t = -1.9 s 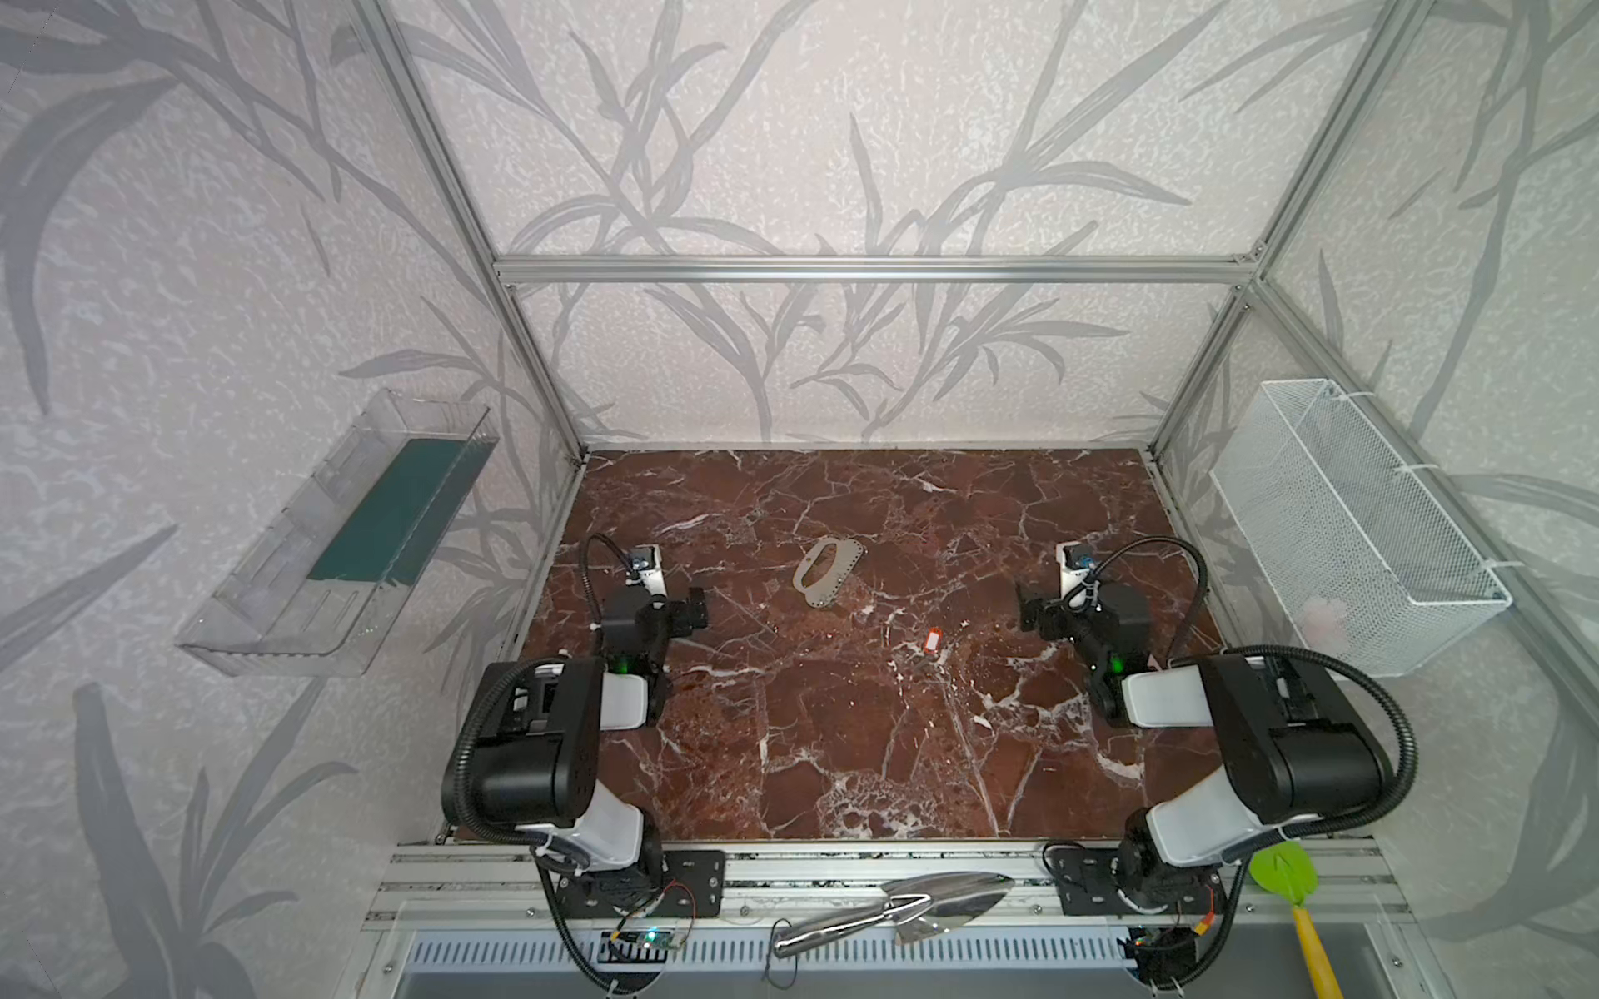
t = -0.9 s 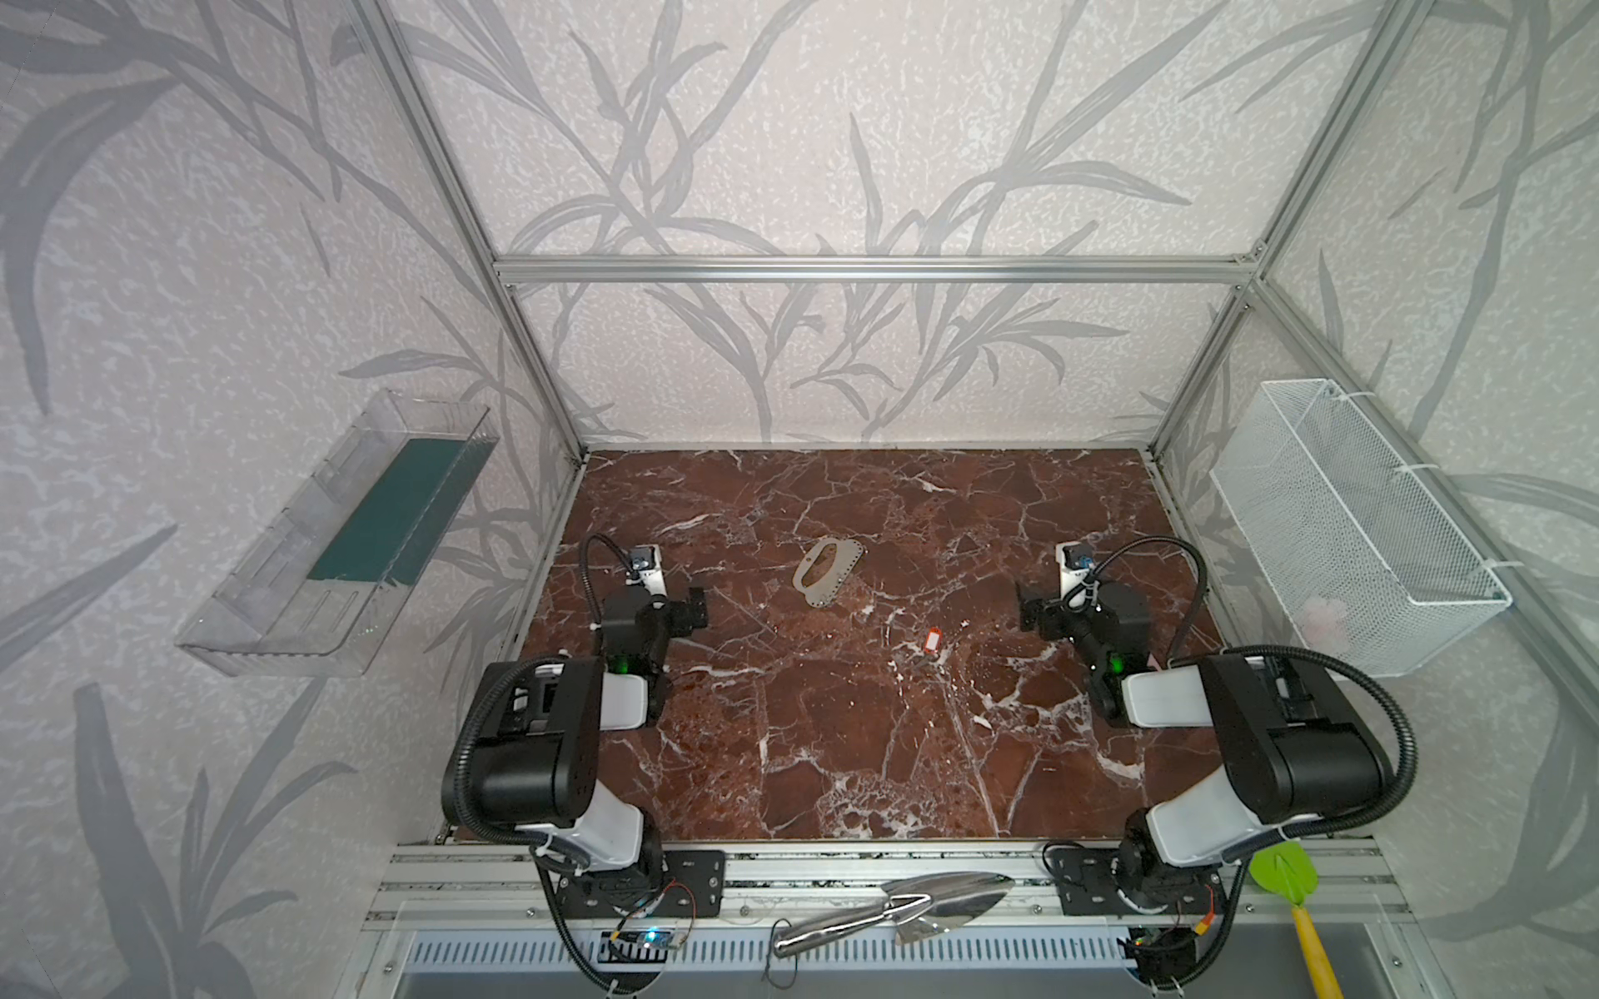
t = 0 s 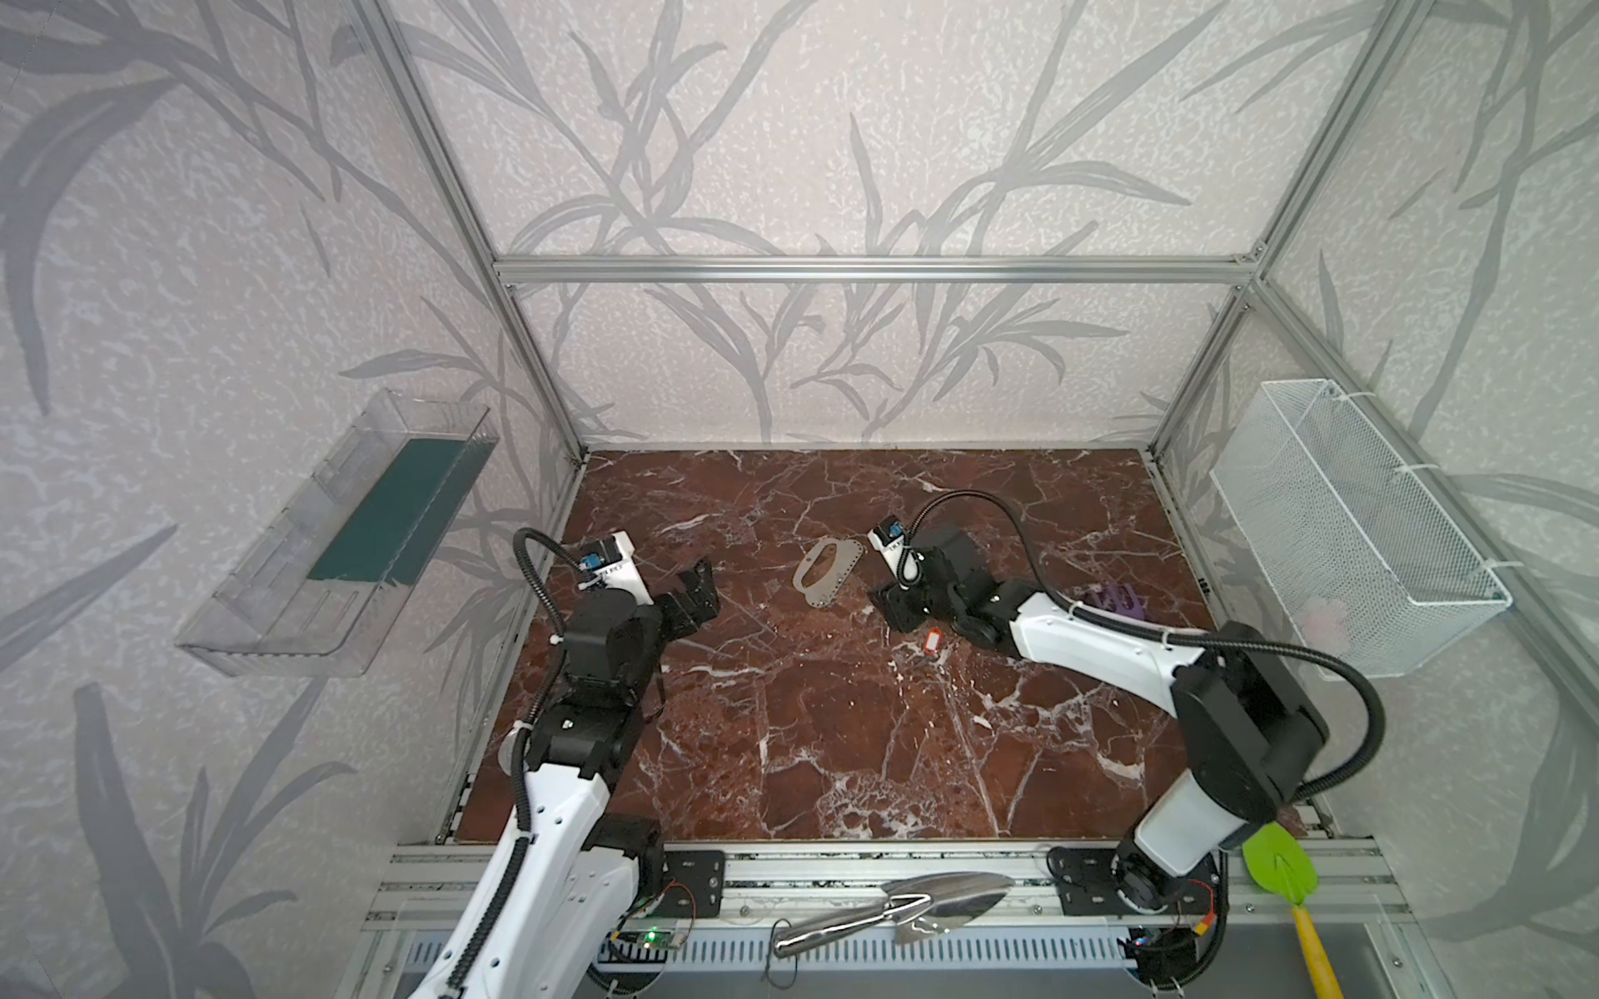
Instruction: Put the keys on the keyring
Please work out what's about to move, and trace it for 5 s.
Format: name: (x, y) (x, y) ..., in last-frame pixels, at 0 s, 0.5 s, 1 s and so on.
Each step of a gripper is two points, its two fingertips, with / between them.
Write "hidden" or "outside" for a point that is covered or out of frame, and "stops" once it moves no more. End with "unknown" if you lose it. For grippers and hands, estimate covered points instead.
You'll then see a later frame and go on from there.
grey metal keyring plate: (827, 569) (827, 569) (827, 569) (827, 569) (827, 569) (827, 569) (830, 572) (845, 577) (867, 571) stops
left gripper: (709, 559)/(697, 564) (717, 567)/(697, 572) (725, 569)/(705, 572) (726, 565)/(706, 569) (727, 562)/(707, 567) (728, 562)/(708, 567) (731, 563)/(711, 567) (737, 560)/(717, 565) (750, 557)/(730, 570) (775, 559)/(754, 571) (802, 559)/(777, 562)
right gripper: (869, 597)/(884, 587) (839, 597)/(852, 584) (824, 589)/(837, 577) (821, 586)/(834, 575) (821, 583)/(831, 575) (825, 579)/(830, 576) (834, 578)/(837, 576) (850, 572)/(852, 569) (860, 547)/(863, 545) (851, 538)/(854, 535) (849, 540)/(852, 536)

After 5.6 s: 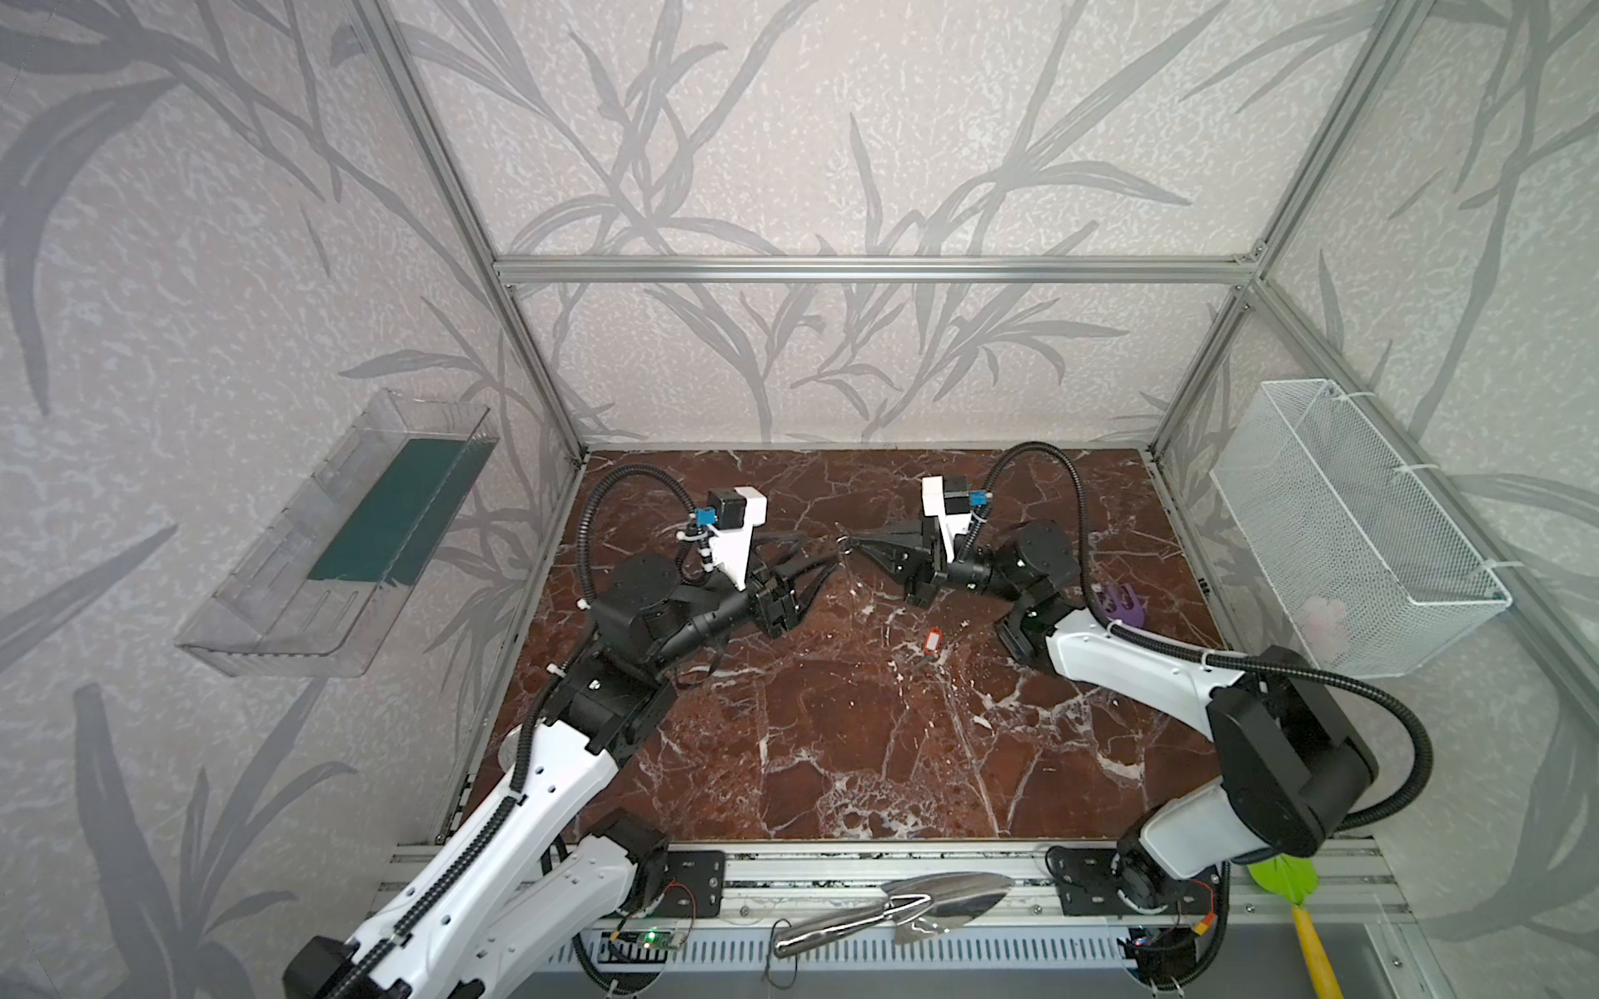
grey metal keyring plate: (857, 569) (855, 573) (855, 574) (852, 578) (850, 583) (847, 589) (844, 609) (882, 639) stops
left gripper: (835, 559)/(804, 552) (849, 556)/(829, 548) (847, 555)/(834, 549) (843, 554)/(838, 551) (840, 558)/(837, 556) (835, 564)/(832, 562) (839, 584)/(837, 579) (864, 622)/(862, 617) (857, 634)/(855, 629) stops
right gripper: (847, 542)/(849, 537) (844, 544)/(847, 539) (844, 544)/(847, 539) (844, 546)/(847, 539) (843, 553)/(845, 539) (897, 552)/(899, 529) (907, 584)/(912, 564) (912, 602)/(919, 577) (879, 644)/(890, 619) (868, 641)/(875, 623) (862, 638)/(864, 631)

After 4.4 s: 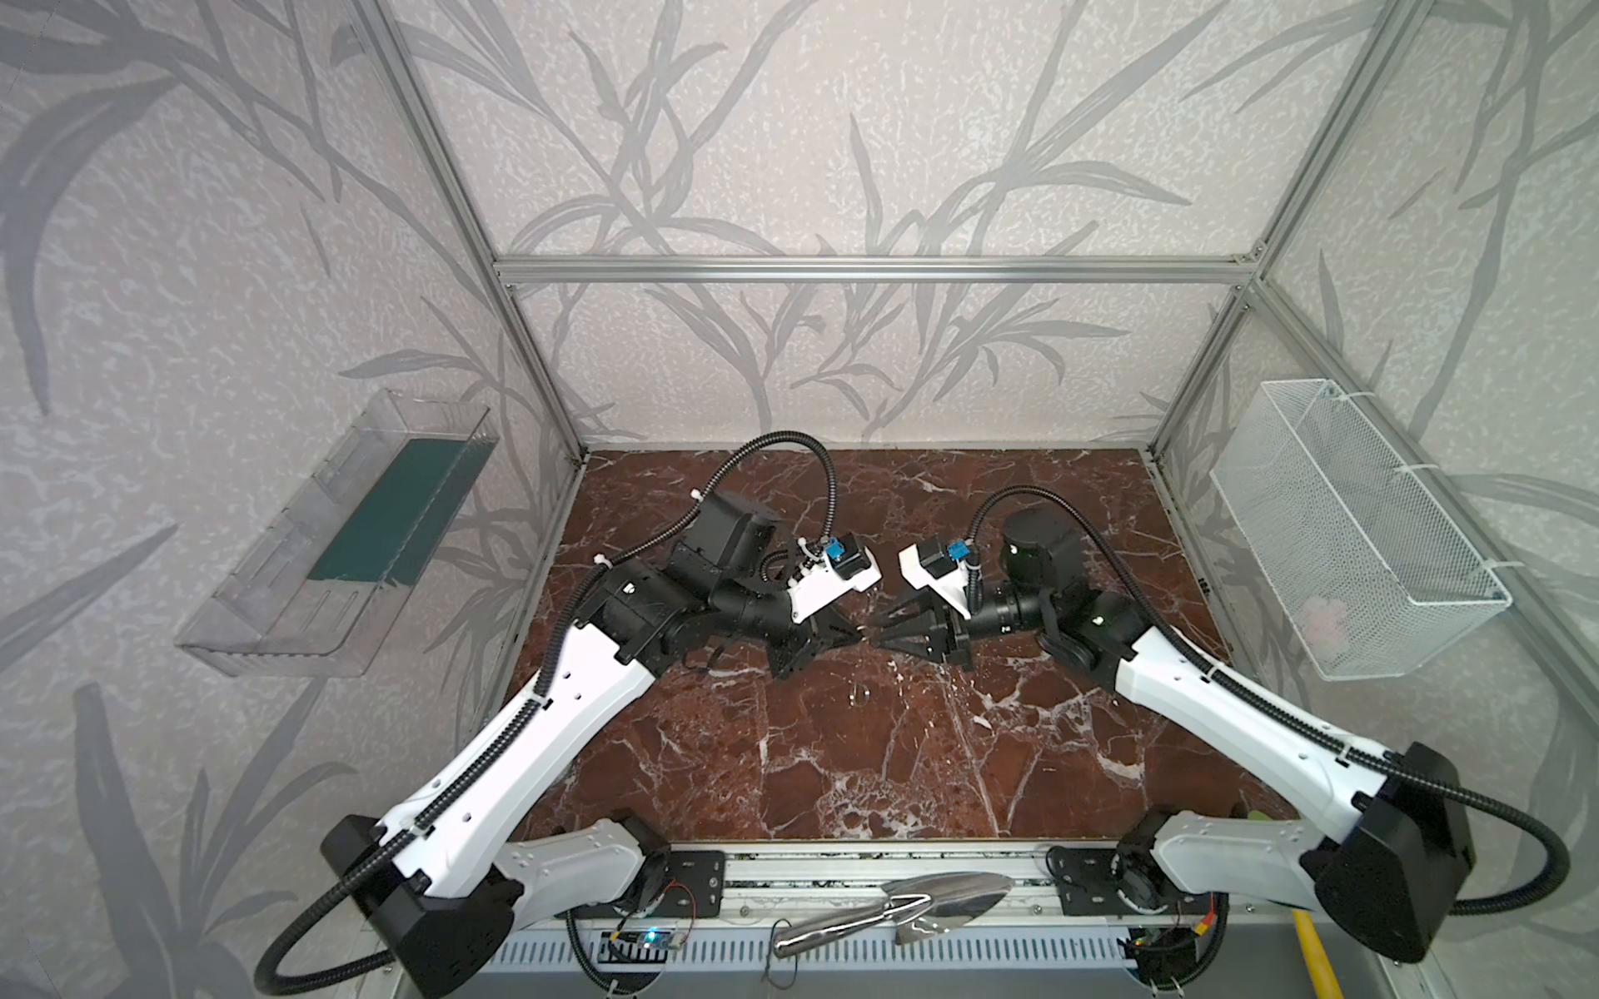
grey metal keyring plate: (879, 647) (877, 647) (873, 646) (851, 637) (832, 607) (825, 612) (819, 617) (815, 619) (812, 606) (809, 591) (809, 577)
left gripper: (862, 637)/(859, 632) (862, 637)/(859, 632) (858, 636)/(855, 626) (841, 621)/(833, 608) (819, 607)/(809, 594) (821, 591)/(811, 582) (821, 584)/(812, 577) (817, 583)/(810, 577) (812, 572)/(809, 569) stops
right gripper: (869, 642)/(877, 622) (862, 639)/(864, 632) (861, 633)/(864, 628) (850, 607)/(853, 602) (827, 572)/(830, 567) (822, 579)/(824, 574) (818, 585)/(821, 580) (815, 587)/(818, 580) (815, 582)/(815, 572) (838, 596)/(841, 584) (876, 620)/(884, 609)

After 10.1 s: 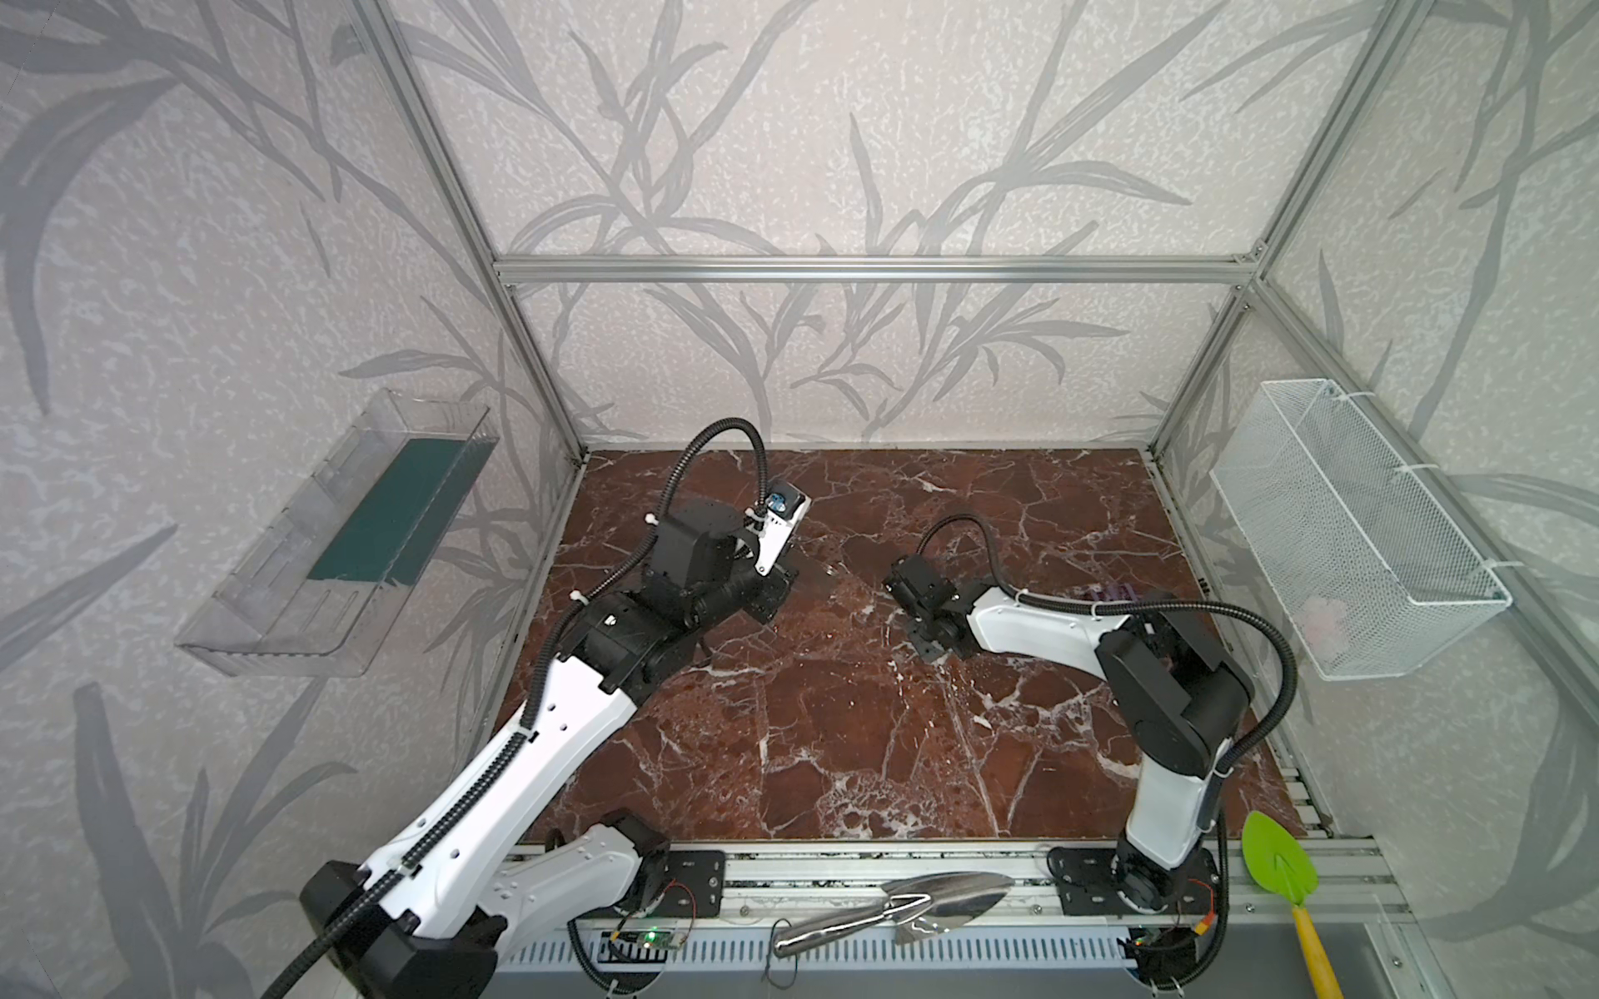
grey metal keyring plate: (809, 564) (809, 564) (809, 564) (810, 565) (811, 566) (812, 567) (815, 572) (827, 597) (829, 606) stops
small key with red tag: hidden hidden hidden hidden hidden hidden hidden (882, 559) (865, 573) (852, 583) (844, 586)
left gripper: (797, 569)/(795, 567) (797, 569)/(795, 567) (797, 569)/(795, 567) (798, 569)/(795, 567) (799, 569)/(796, 567) (799, 569)/(797, 567) (802, 572)/(799, 569) (817, 577)/(815, 572) (823, 583)/(820, 578) stops
right gripper: (924, 654)/(942, 647) (928, 657)/(941, 650) (931, 659)/(940, 654) (934, 653)/(940, 649) (937, 642)/(941, 639) (939, 632)/(942, 629) (909, 602)/(912, 599) (884, 559)/(887, 557) (868, 574)/(870, 570) (854, 585)/(857, 580) (847, 589)/(850, 584)

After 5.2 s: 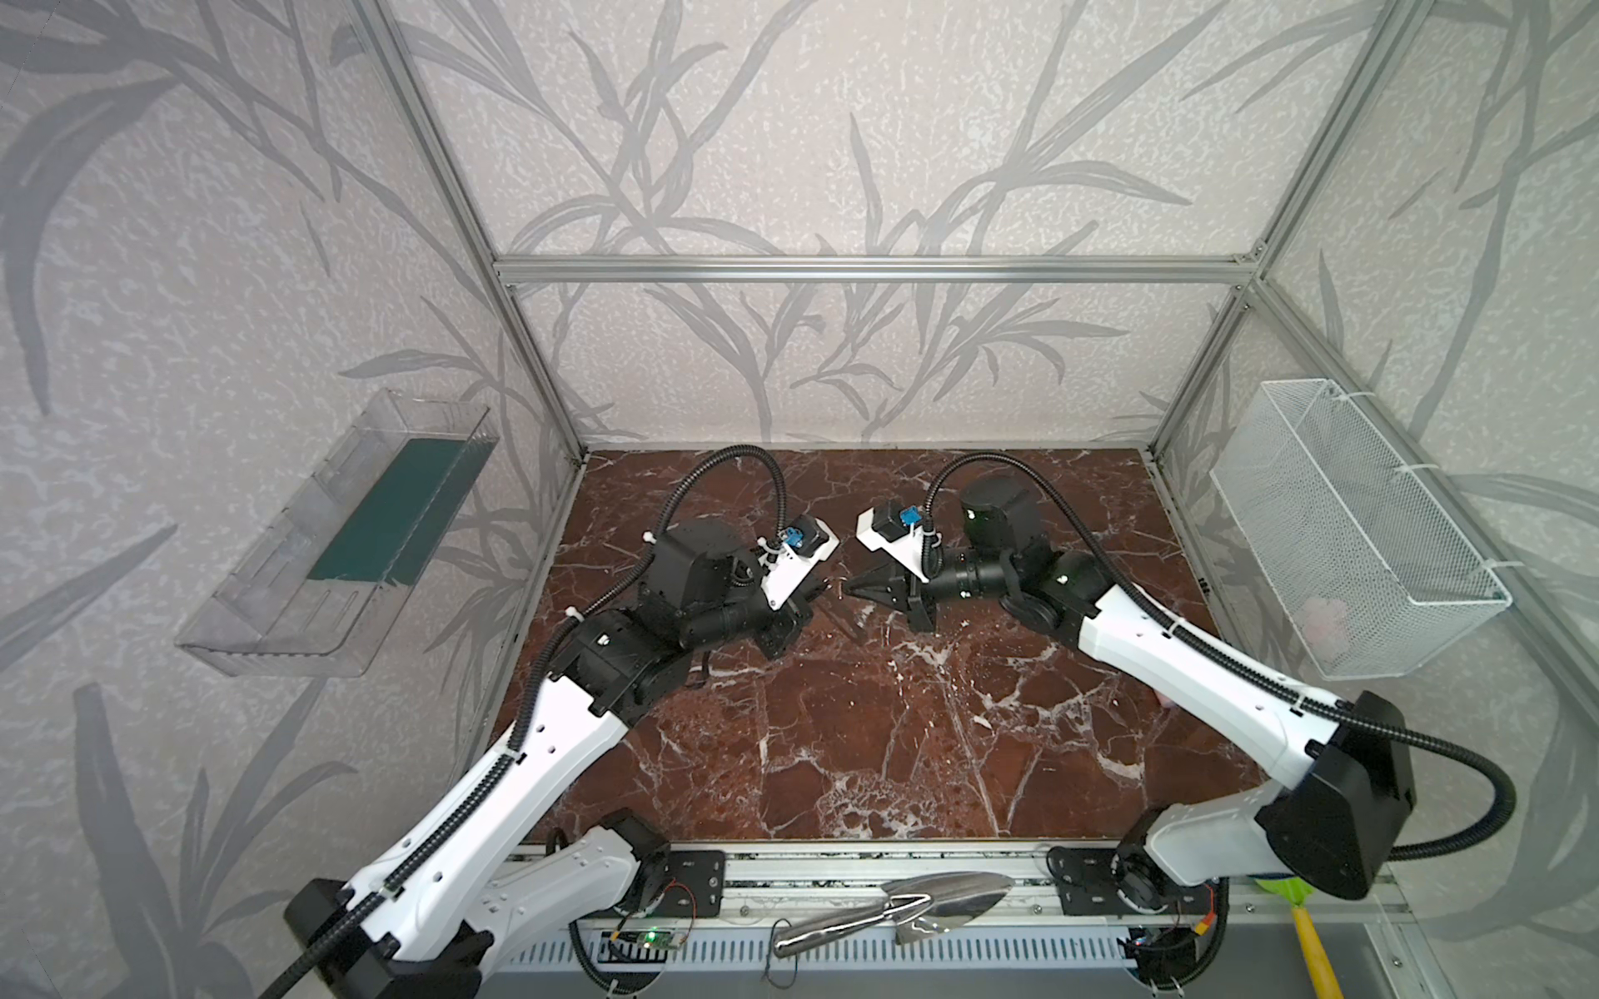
small key with red tag: (842, 587) (836, 585) (832, 585) (832, 579) (832, 577) (838, 577) (839, 593) (838, 607) (837, 614) (839, 622) (844, 632)

